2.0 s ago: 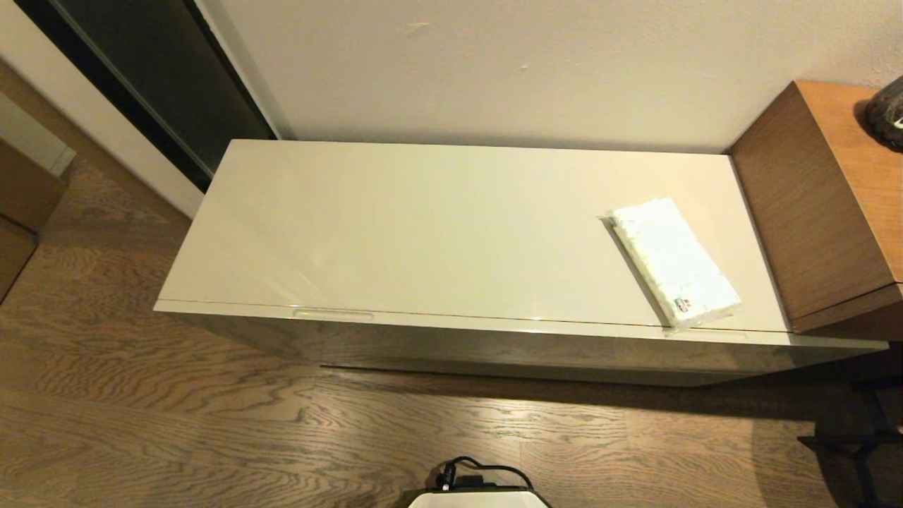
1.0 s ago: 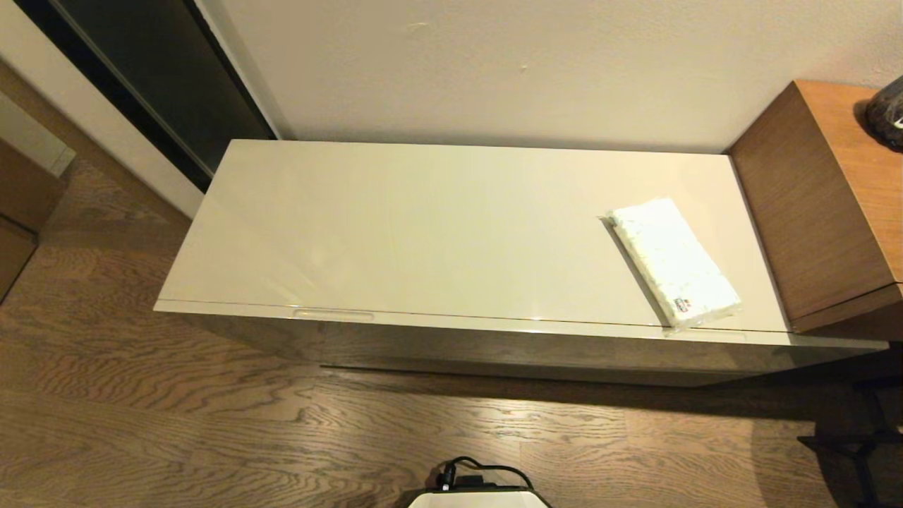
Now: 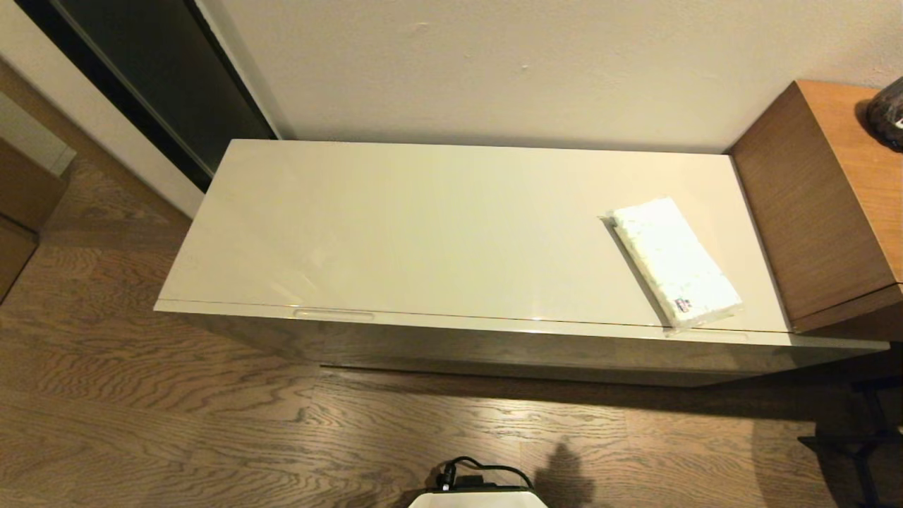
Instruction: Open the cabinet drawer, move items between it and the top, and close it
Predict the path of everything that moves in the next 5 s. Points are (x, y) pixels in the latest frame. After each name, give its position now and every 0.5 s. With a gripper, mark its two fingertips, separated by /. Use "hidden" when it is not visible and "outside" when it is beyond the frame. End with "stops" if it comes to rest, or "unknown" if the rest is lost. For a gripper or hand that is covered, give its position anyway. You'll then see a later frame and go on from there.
black robot gripper: outside (740, 298)/(747, 289) (689, 299)/(696, 291) (699, 306)/(706, 297) (695, 322)/(702, 314) (691, 329)/(698, 323) (691, 333)/(698, 328) (689, 334)/(696, 328) (689, 335)/(696, 330) (692, 338)/(699, 333) (693, 350)/(699, 344)

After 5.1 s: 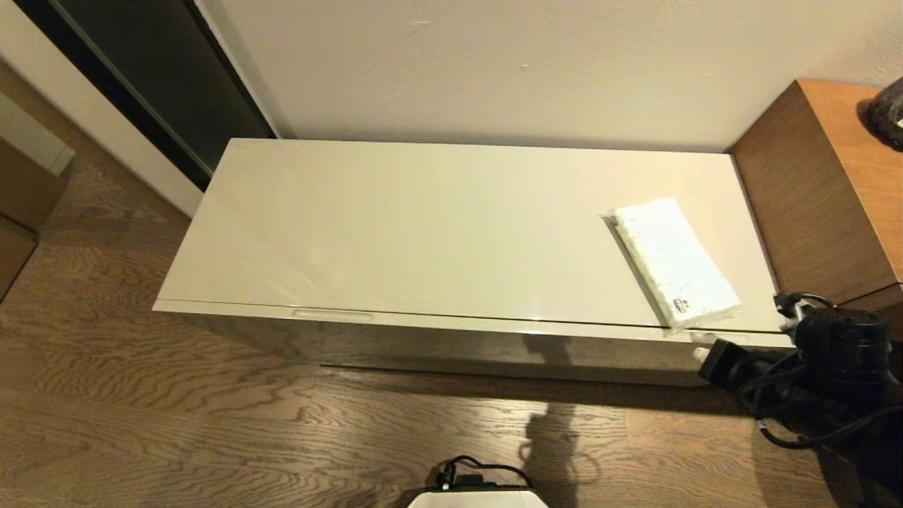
black robot gripper: (693, 356)/(698, 349) (690, 321)/(697, 313) (706, 316)/(713, 308) (707, 328)/(713, 321) (708, 345)/(714, 338) (709, 353)/(715, 346) (710, 331)/(715, 323) (706, 328)/(712, 320) (703, 333)/(708, 326) (703, 336)/(709, 329) (705, 344)/(710, 337)

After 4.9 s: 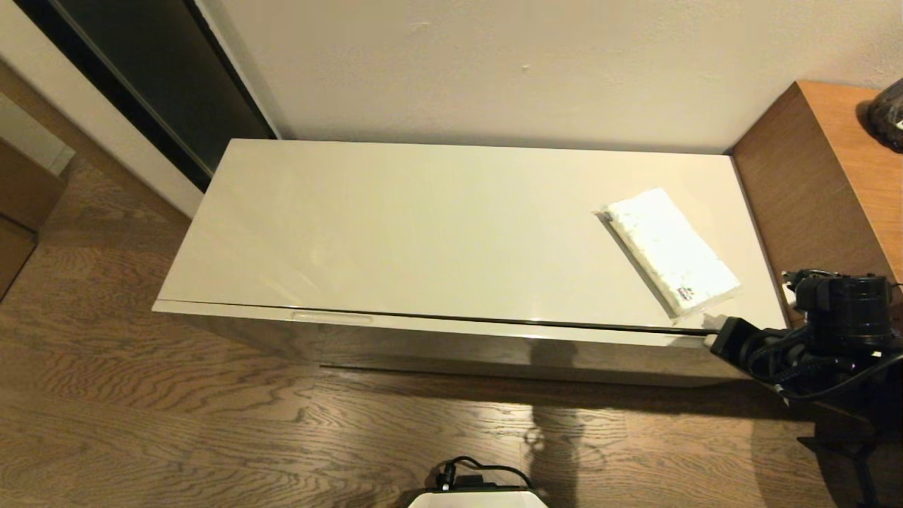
glossy beige drawer: (505, 347) (503, 355) (502, 364) (500, 379) (498, 398) (498, 406) (498, 406) (498, 413) (498, 420) stops
black robot gripper: (704, 341)/(710, 334) (709, 364)/(715, 357) (721, 394)/(727, 385) (756, 428)/(761, 419) (751, 461)/(759, 454) (743, 476)/(751, 469) (752, 486)/(759, 477) outside outside (856, 464)/(865, 454) (840, 410)/(847, 400)

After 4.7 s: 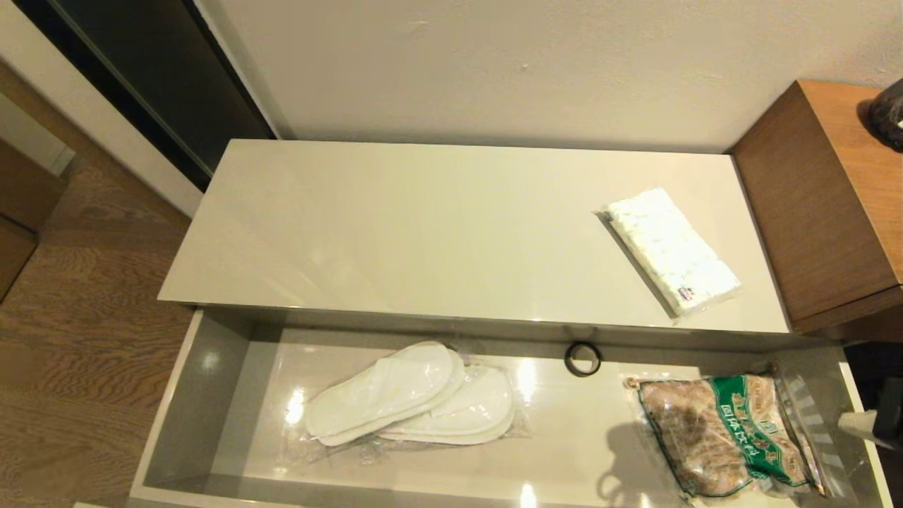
black robot gripper: (838, 425)/(842, 416) (841, 402)/(849, 391) (785, 369)/(804, 354) (726, 336)/(755, 316) (666, 302)/(707, 278) (649, 293)/(701, 268) (634, 285)/(695, 260) (628, 285)/(690, 260) (637, 286)/(697, 261) (644, 290)/(702, 267) (652, 294)/(703, 274)

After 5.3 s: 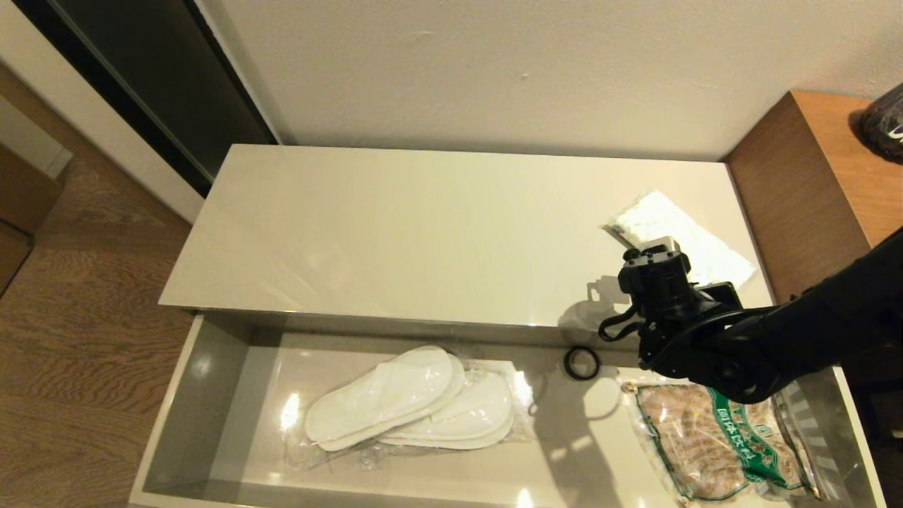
white tissue pack: (681, 248) (686, 247) (691, 246) (677, 238) (677, 238) (677, 238) (675, 239) (673, 240) (672, 238) (672, 233) (674, 227)
black robot gripper: (657, 295)/(703, 278) (667, 292)/(697, 280) (674, 291)/(689, 284) (702, 287)/(717, 281) (705, 292)/(736, 284) (681, 301)/(729, 286) (660, 294)/(715, 275) (651, 282)/(707, 263) (650, 274)/(704, 257) (655, 269)/(699, 253) (666, 265)/(698, 251)

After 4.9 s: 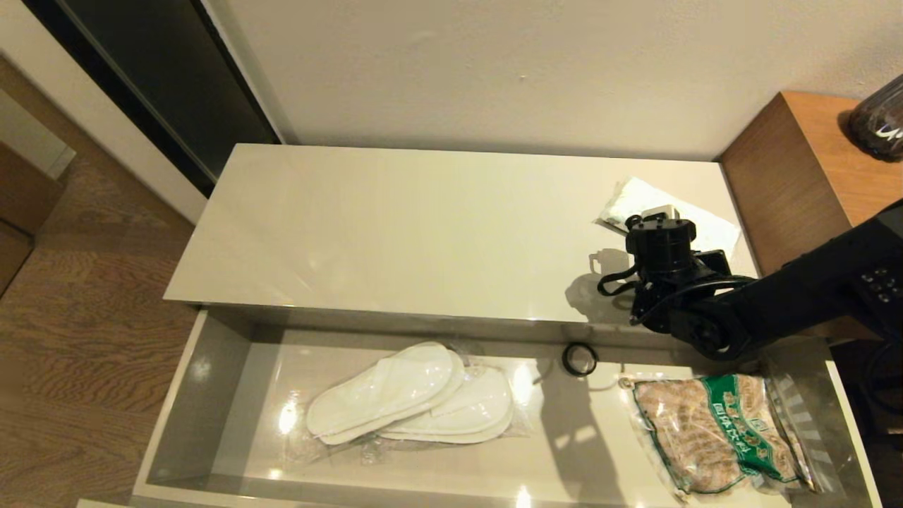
white tissue pack: (672, 227) (680, 225) (689, 223) stops
black robot gripper: (663, 264)/(696, 250) (675, 267)/(703, 255) (687, 270)/(710, 260) (706, 280)/(731, 271) (738, 288)/(776, 278) (730, 244)/(767, 222) (700, 243)/(733, 207) (692, 252)/(727, 212) (697, 256)/(729, 215) (705, 257)/(733, 217) (713, 259)/(736, 220)

